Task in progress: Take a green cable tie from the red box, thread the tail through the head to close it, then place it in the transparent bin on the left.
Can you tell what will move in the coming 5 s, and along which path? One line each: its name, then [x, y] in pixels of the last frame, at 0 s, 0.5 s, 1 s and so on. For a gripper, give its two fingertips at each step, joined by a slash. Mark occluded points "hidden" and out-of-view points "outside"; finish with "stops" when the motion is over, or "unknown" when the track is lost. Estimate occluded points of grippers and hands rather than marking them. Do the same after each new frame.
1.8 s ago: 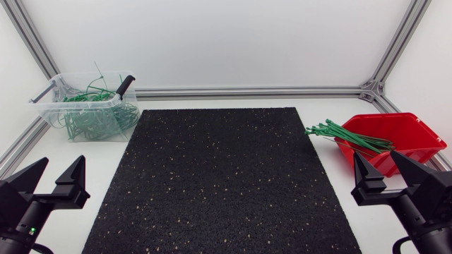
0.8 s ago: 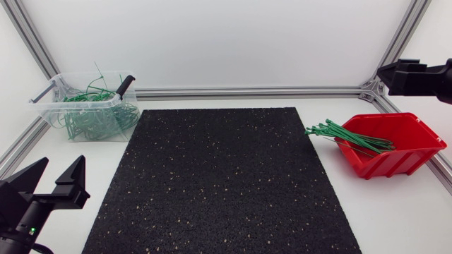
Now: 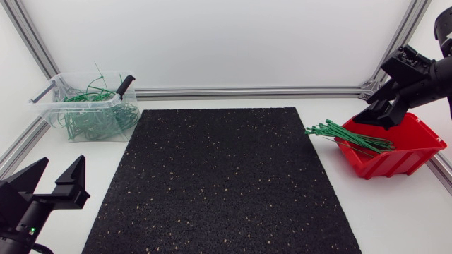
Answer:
green cable tie: [352, 147] [352, 147] [352, 147] [352, 148] [361, 132] [370, 116] [379, 100] [347, 114] [312, 127] [260, 138] [212, 150]
robot's right gripper: [350, 121]/[366, 102] [346, 155]/[350, 135] [341, 157]/[343, 143] [337, 152]/[338, 146] [342, 138]/[342, 138] [350, 110]/[350, 110] [367, 67]/[367, 67] [367, 68]/[367, 68] [296, 92]/[296, 92] [254, 99]/[254, 99] [209, 111]/[209, 111]

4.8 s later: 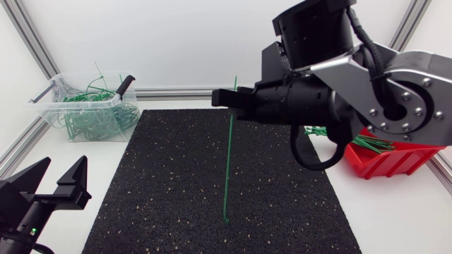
green cable tie: [230, 150] [185, 149] [175, 163] [201, 194] [205, 202] [205, 202] [205, 202] [205, 202] [205, 202] [209, 200] [213, 197]
robot's right gripper: [228, 108]/[228, 108] [190, 111]/[190, 111] [186, 125]/[186, 125] [225, 156]/[227, 157] [241, 173]/[255, 174] [224, 167]/[247, 158] [203, 202]/[214, 171] [197, 234]/[195, 199] [189, 229]/[186, 207] [188, 225]/[186, 212] [188, 219]/[187, 217]

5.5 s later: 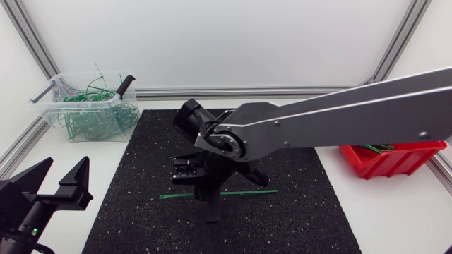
green cable tie: [218, 194] [240, 163] [263, 134] [272, 120] [271, 115] [271, 110] [257, 117] [244, 125] [242, 123] [238, 126] [238, 127]
robot's left gripper: [54, 159]/[92, 158] [63, 159]/[100, 160] [58, 150]/[95, 150] [58, 110]/[92, 108] [108, 84]/[137, 85] [168, 90]/[201, 90] [184, 90]/[217, 83] [198, 87]/[227, 78] [198, 78]/[218, 69] [202, 77]/[214, 71] [208, 78]/[214, 75]
robot's right gripper: [194, 201]/[194, 200] [216, 158]/[216, 157] [246, 115]/[247, 114] [264, 97]/[264, 96] [271, 85]/[272, 85] [259, 93]/[260, 92] [239, 106]/[240, 106] [228, 109]/[229, 109] [227, 107]/[228, 106] [224, 111]/[225, 111] [224, 110]/[225, 109]

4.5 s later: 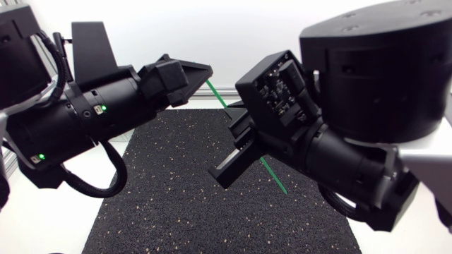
green cable tie: [238, 126] [238, 127] [235, 130] [227, 142] [215, 163] [213, 173] [219, 171] [220, 162] [222, 166] [222, 163] [221, 167]
robot's left gripper: [202, 77]/[214, 71] [208, 78]/[214, 75] [208, 75]/[210, 75] [202, 81]/[202, 81] [206, 110]/[206, 110] [214, 117]/[214, 117] [221, 117]/[221, 117] [222, 117]/[222, 117] [213, 103]/[218, 101] [215, 105]/[220, 103] [222, 107]/[226, 107]
robot's right gripper: [224, 111]/[225, 111] [224, 110]/[225, 109] [221, 113]/[222, 113] [218, 120]/[226, 113] [223, 127]/[234, 112] [216, 148]/[219, 133] [212, 149]/[213, 142] [211, 147]/[211, 146] [215, 142]/[215, 142] [217, 133]/[217, 133] [216, 133]/[216, 133]

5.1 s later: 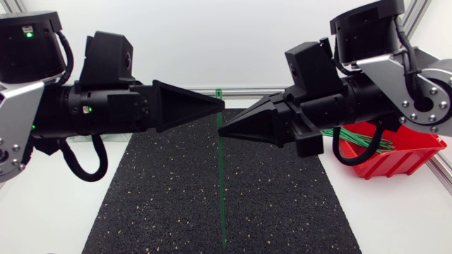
green cable tie: [221, 168] [221, 167] [214, 162] [196, 150] [179, 151] [172, 160] stops
robot's left gripper: [222, 108]/[226, 107] [223, 107]/[225, 107] [225, 108]/[225, 108] [212, 102]/[212, 102] [166, 80]/[166, 80] [167, 85]/[167, 85] [169, 86]/[169, 86] [171, 90]/[171, 90] [171, 90]/[171, 90] [171, 90]/[171, 90] [173, 98]/[173, 98]
robot's right gripper: [216, 133]/[216, 133] [216, 132]/[216, 132] [216, 132]/[216, 132] [222, 137]/[225, 129] [225, 169]/[235, 140] [223, 193]/[226, 150] [224, 197]/[218, 161] [224, 192]/[214, 155] [229, 211]/[216, 174] [225, 212]/[212, 176] [203, 192]/[191, 161]

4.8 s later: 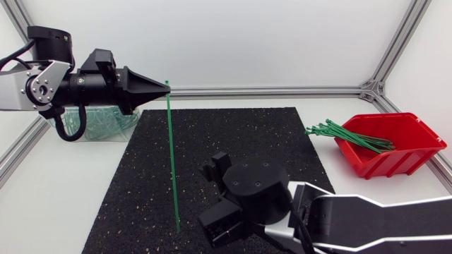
green cable tie: [172, 157] [173, 160] [173, 162] [172, 163] [172, 165] [173, 167] [174, 169] [177, 167] [183, 165] [190, 164] [194, 163]
robot's left gripper: [171, 92]/[171, 92] [173, 96]/[173, 96] [173, 97]/[173, 97] [172, 98]/[172, 98] [173, 99]/[173, 99] [174, 101]/[174, 101] [174, 101]/[174, 101] [173, 101]/[173, 101] [180, 110]/[180, 110] [188, 123]/[188, 123] [189, 130]/[189, 130]
robot's right gripper: [211, 202]/[199, 169] [204, 204]/[188, 180] [186, 220]/[166, 201] [188, 217]/[171, 201] [178, 215]/[167, 205] [172, 214]/[167, 209] [171, 224]/[168, 221] [170, 218]/[170, 218] [166, 207]/[166, 207] [176, 197]/[176, 197] [178, 205]/[178, 205]

